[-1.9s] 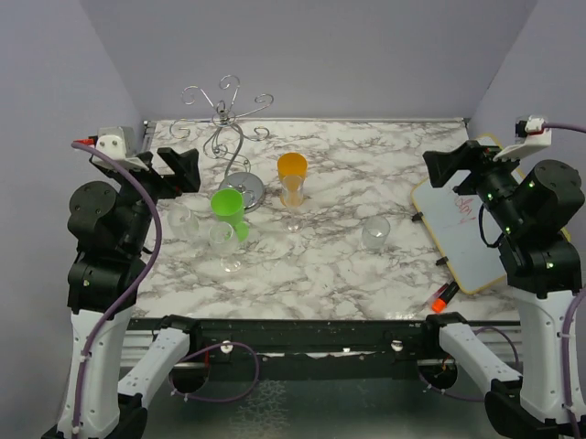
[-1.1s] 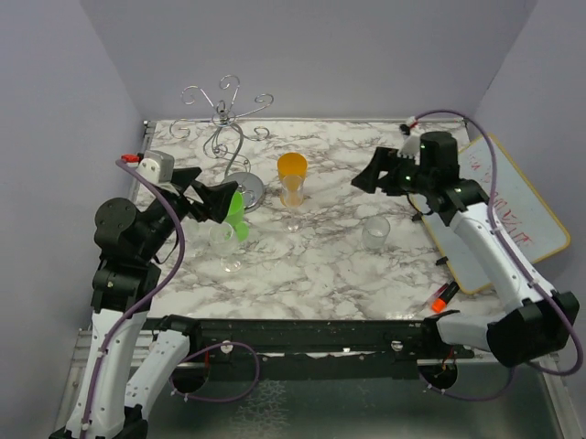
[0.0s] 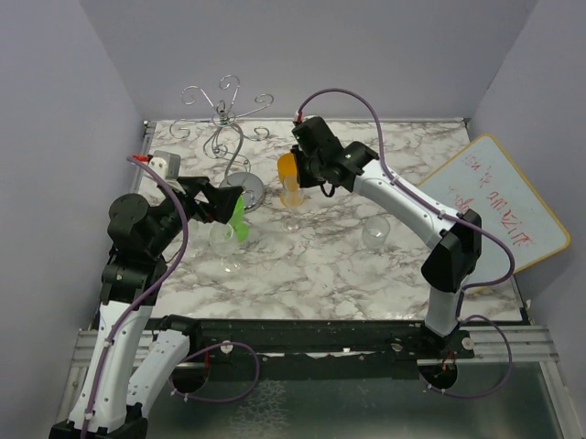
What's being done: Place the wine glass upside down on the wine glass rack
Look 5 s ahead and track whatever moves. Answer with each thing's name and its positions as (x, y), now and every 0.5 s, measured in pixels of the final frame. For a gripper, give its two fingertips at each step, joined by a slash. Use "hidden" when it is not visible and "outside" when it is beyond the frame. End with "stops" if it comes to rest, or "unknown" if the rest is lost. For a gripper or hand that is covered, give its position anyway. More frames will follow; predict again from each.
clear champagne flute: (293, 199) (297, 203) (326, 208) (354, 182) (377, 147) (369, 143) (360, 142) (342, 151) (318, 164) (305, 177) (304, 184)
robot's left gripper: (211, 177)/(241, 186) (219, 185)/(247, 193) (232, 198)/(251, 191) (285, 191)/(301, 180) (332, 155)/(344, 139) (351, 139)/(360, 124) (343, 126)/(344, 123) (331, 121)/(331, 121) (303, 137)/(303, 137) (311, 170)/(311, 170) (314, 179)/(314, 179)
robot's right gripper: (299, 180)/(303, 179) (307, 186)/(308, 186) (340, 200)/(341, 200) (377, 177)/(377, 177) (412, 156)/(412, 156) (408, 156)/(408, 156) (399, 159)/(400, 159) (385, 167)/(398, 165) (366, 182)/(387, 176) (326, 173)/(344, 165) (330, 165)/(338, 165)

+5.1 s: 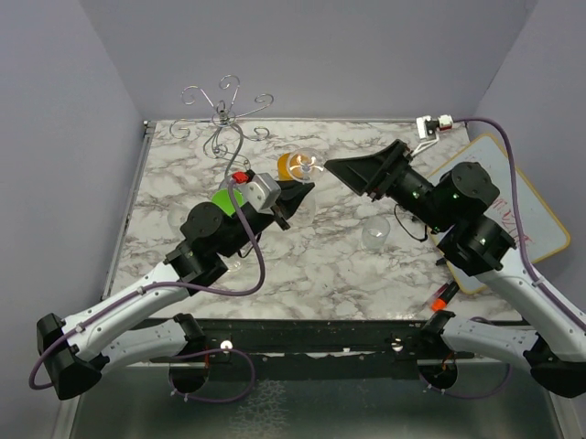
clear champagne flute: (304, 186) (307, 191) (309, 194) (310, 193) (310, 193) (298, 192) (278, 190) (221, 165) (200, 165) (193, 165) (186, 165)
robot's left gripper: (313, 181)/(313, 181) (316, 192)/(316, 192) (316, 193)/(316, 193) (312, 187)/(319, 195) (305, 181)/(320, 198) (315, 194)/(315, 194) (285, 183)/(286, 183) (223, 159)/(223, 159) (209, 156)/(209, 156) (190, 153)/(191, 153) (184, 151)/(184, 151)
robot's right gripper: (327, 163)/(335, 164) (317, 168)/(317, 168) (319, 169)/(320, 169) (323, 171)/(323, 171) (324, 170)/(324, 170) (321, 171)/(321, 171) (322, 160)/(325, 183) (347, 156)/(353, 175) (357, 155)/(365, 172) (361, 153)/(371, 168) (363, 152)/(374, 165)

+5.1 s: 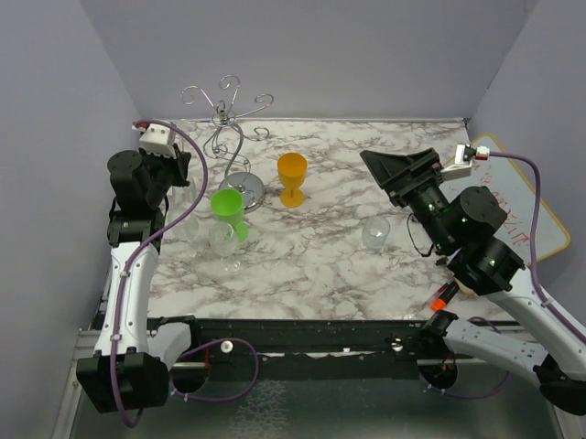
clear champagne flute: (184, 166) (187, 161) (189, 156) (188, 157) (186, 159) (186, 160) (188, 158) (191, 155) (192, 153) (188, 157) (187, 157)
robot's left gripper: (188, 151)/(188, 152) (202, 151)/(202, 151) (196, 143)/(196, 143) (188, 138)/(189, 138) (184, 145)/(184, 145) (189, 149)/(189, 149) (189, 154)/(200, 156) (178, 165)/(199, 167) (168, 181)/(196, 177) (167, 189)/(196, 179) (161, 159)/(196, 157)
robot's right gripper: (365, 151)/(375, 165) (369, 151)/(378, 165) (368, 151)/(377, 164) (368, 152)/(377, 165) (367, 152)/(376, 165) (365, 152)/(375, 165) (354, 152)/(365, 166) (351, 155)/(363, 168) (347, 163)/(361, 175) (305, 175)/(331, 181) (299, 165)/(321, 167)

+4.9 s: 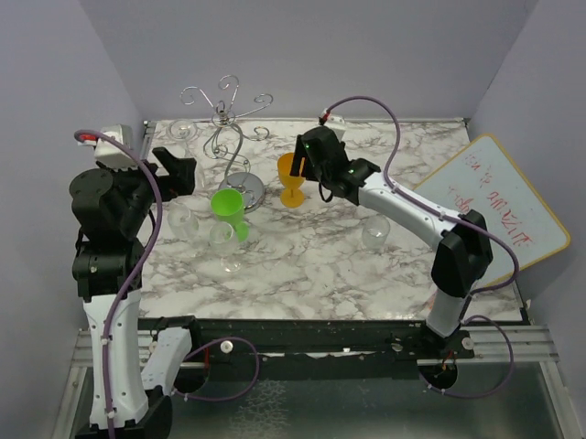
orange wine glass: (292, 177) (298, 183) (305, 190) (332, 171) (357, 151) (367, 137) (366, 134) (362, 134) (358, 140) (341, 149) (333, 164)
robot's left gripper: (160, 163)/(194, 159) (173, 159)/(207, 162) (197, 152)/(228, 164) (230, 142)/(251, 155) (290, 142)/(303, 141) (328, 137)/(338, 124) (340, 116)/(342, 105) (341, 107)/(342, 106) (337, 108)/(337, 108) (333, 125)/(333, 125) (326, 145)/(326, 145)
robot's right gripper: (296, 163)/(320, 167) (304, 169)/(315, 168) (321, 179)/(321, 179) (357, 167)/(357, 167) (389, 153)/(389, 153) (399, 142)/(399, 142) (394, 141)/(394, 141) (388, 140)/(388, 140) (369, 151)/(379, 149) (362, 185)/(387, 176) (363, 218)/(382, 196)

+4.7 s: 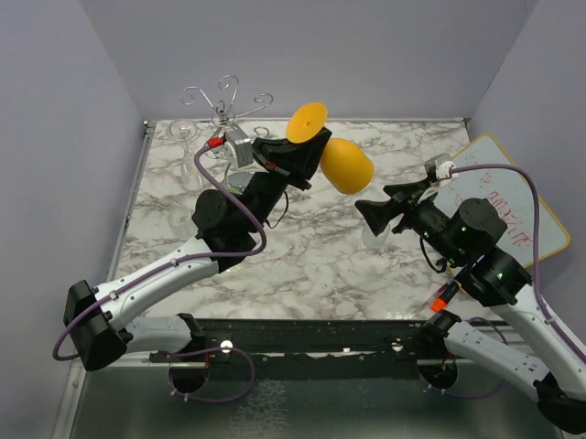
orange wine glass: (333, 151) (333, 170) (333, 189) (333, 201) (335, 196) (350, 194) (355, 197) (352, 200) (352, 195) (347, 153) (303, 82)
robot's left gripper: (328, 128)/(328, 128) (332, 161)/(332, 161) (343, 188)/(343, 188) (342, 196)/(342, 196) (328, 188)/(346, 221) (330, 187)/(344, 201) (341, 196)/(348, 200) (342, 192)/(345, 193) (348, 197)/(348, 197) (351, 149)/(351, 149) (301, 65)/(301, 65)
robot's right gripper: (357, 201)/(383, 187) (372, 204)/(387, 188) (346, 178)/(350, 183) (341, 186)/(341, 186) (346, 181)/(346, 181) (357, 185)/(357, 185) (362, 191)/(362, 191) (358, 194)/(358, 194) (359, 195)/(360, 195) (397, 199)/(405, 193) (402, 197)/(413, 192)

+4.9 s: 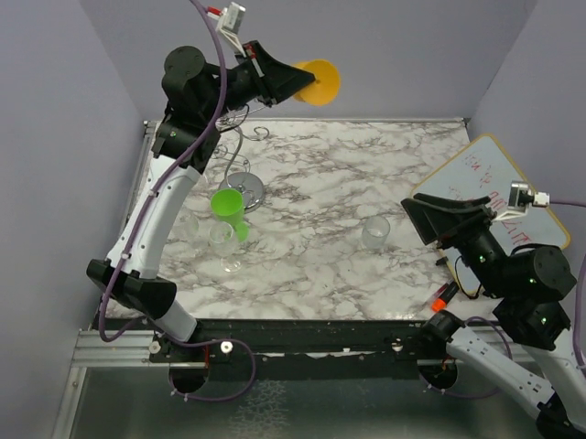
orange wine glass: (315, 82) (224, 81) (139, 83) (157, 107) (177, 116) (189, 116) (198, 107) (196, 104) (191, 107) (186, 113) (188, 118)
robot's left gripper: (311, 73)/(311, 73) (192, 34)/(192, 34) (133, 66)/(133, 66) (153, 90)/(153, 90) (165, 94)/(165, 94) (180, 93)/(180, 93) (186, 83)/(186, 83) (186, 81)/(186, 81) (176, 81)/(176, 81) (173, 90)/(173, 90) (173, 99)/(173, 97)
robot's right gripper: (404, 197)/(414, 192) (389, 195)/(403, 192) (381, 193)/(396, 191) (381, 191)/(396, 190) (386, 190)/(402, 190) (384, 187)/(400, 188) stops

